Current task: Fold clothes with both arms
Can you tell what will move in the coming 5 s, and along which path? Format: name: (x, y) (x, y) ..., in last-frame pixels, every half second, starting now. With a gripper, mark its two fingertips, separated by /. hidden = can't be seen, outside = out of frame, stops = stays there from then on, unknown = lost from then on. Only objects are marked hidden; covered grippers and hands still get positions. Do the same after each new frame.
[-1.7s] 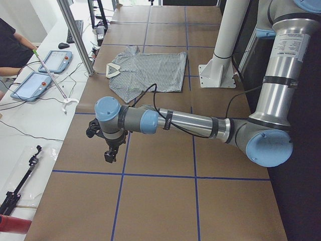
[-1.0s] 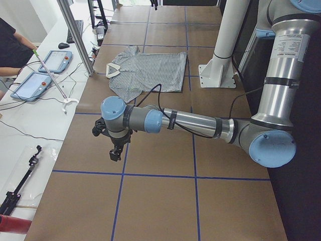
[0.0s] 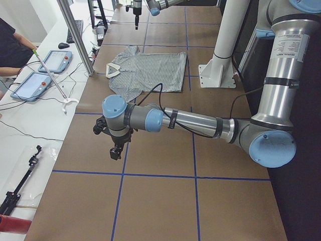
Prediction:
robot's left gripper: (122, 156)/(131, 140) (126, 152)/(134, 136) (125, 150)/(134, 135) (125, 147)/(133, 131) (125, 145)/(133, 129) (125, 145)/(133, 129) (125, 144)/(133, 128) (126, 135)/(133, 119) (120, 115)/(126, 101) (111, 110)/(116, 99) (119, 107)/(123, 98)
robot's right gripper: (133, 38)/(135, 34) (127, 49)/(130, 45) (128, 50)/(131, 46) (129, 48)/(129, 48) (129, 49)/(129, 49) (130, 59)/(130, 59) (126, 64)/(126, 64) (123, 64)/(125, 62) (122, 57)/(127, 53) (129, 48)/(133, 45) (133, 44)/(136, 42)

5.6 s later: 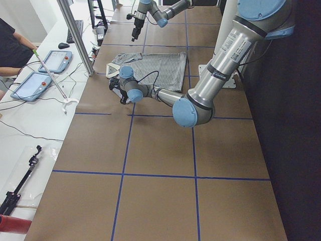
robot's left gripper: (125, 104)/(127, 99) (126, 105)/(128, 100) (127, 106)/(129, 101) (127, 99)/(127, 99) (125, 84)/(125, 84) (127, 77)/(127, 77) (125, 78)/(125, 77) (126, 74)/(128, 69) (139, 72)/(141, 65) (148, 76)/(149, 67) (149, 76)/(150, 67)
robot's right gripper: (133, 43)/(137, 42) (134, 43)/(137, 42) (133, 43)/(137, 41) (133, 43)/(137, 41) (133, 43)/(136, 41) (133, 44)/(136, 42) (133, 44)/(137, 42) (134, 43)/(137, 41) (153, 45)/(157, 44) (173, 54)/(177, 51) (179, 56)/(182, 53)

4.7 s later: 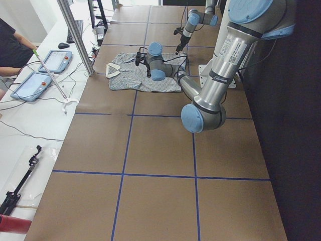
robot's left gripper: (148, 76)/(150, 68) (149, 77)/(150, 68) (149, 78)/(149, 70) (148, 79)/(149, 70) (151, 77)/(151, 68) (168, 85)/(167, 76) (178, 92)/(176, 85) (180, 94)/(178, 87) (180, 90)/(179, 90) (189, 79)/(189, 79) (184, 73)/(184, 73)
robot's right gripper: (177, 56)/(181, 52) (179, 56)/(183, 53) (181, 56)/(185, 52) (183, 55)/(184, 54) (185, 53)/(185, 53) (185, 51)/(185, 51) (185, 51)/(185, 51) (185, 52)/(185, 51) (185, 51)/(185, 51) (187, 44)/(187, 44) (178, 39)/(179, 39)

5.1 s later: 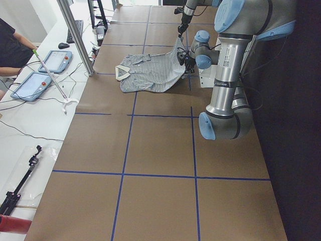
striped polo shirt: (152, 70) (147, 71) (142, 71) (138, 72) (138, 72) (138, 73) (138, 73) (138, 73) (138, 73) (142, 71) (154, 68)
robot's left gripper: (179, 73)/(179, 73) (147, 79)/(147, 79) (128, 86)/(128, 86) (124, 88)/(124, 88) (123, 90)/(123, 86) (124, 89)/(124, 84) stops
robot's right gripper: (175, 40)/(175, 40) (148, 44)/(148, 44) (129, 48)/(129, 48) (125, 51)/(126, 51) (125, 51)/(129, 49) (142, 53)/(146, 50) (149, 55)/(153, 53) (150, 57)/(154, 54) (152, 56)/(152, 55) (157, 51)/(157, 51) (177, 50)/(177, 50)

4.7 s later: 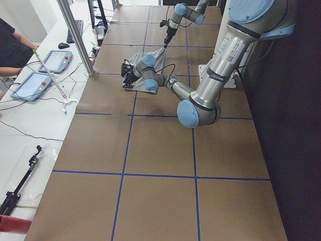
striped polo shirt: (143, 70) (160, 66) (176, 62) (178, 62) (177, 64) stops
robot's left gripper: (124, 88)/(124, 84) (124, 87)/(124, 83) (125, 82)/(126, 77) (138, 79)/(138, 74) (166, 81)/(165, 75) (176, 87)/(174, 82) (175, 86)/(174, 82) (174, 86)/(173, 83) (170, 85)/(170, 85) (166, 84)/(166, 84) (170, 86)/(169, 82)
robot's right gripper: (164, 49)/(164, 49) (185, 50)/(185, 50) (203, 50)/(203, 50) (204, 52)/(205, 49) (188, 47)/(191, 44) (181, 45)/(184, 42) stops

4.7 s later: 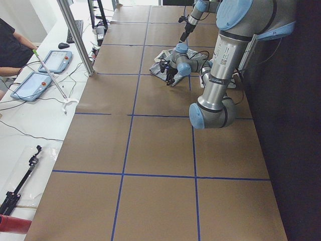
striped polo shirt: (176, 65) (176, 65) (176, 65) (176, 65) (176, 65) (175, 65) (174, 66) (168, 69) (160, 74) (152, 79) (149, 81)
robot's left gripper: (167, 85)/(167, 82) (170, 87)/(169, 82) (172, 87)/(171, 83) (173, 87)/(173, 83) (173, 86)/(173, 85) (173, 85)/(173, 85) (165, 86)/(165, 86) (143, 89)/(143, 89) (120, 89)/(120, 89) (116, 91)/(117, 89) (120, 91)/(121, 85)
robot's right gripper: (180, 46)/(183, 43) (180, 46)/(183, 43) (180, 46)/(183, 43) (180, 46)/(183, 43) (180, 46)/(183, 43) (180, 46)/(183, 43) (180, 46)/(183, 43) (179, 45)/(183, 43) (178, 44)/(182, 42) (177, 46)/(181, 44) (175, 59)/(179, 57)

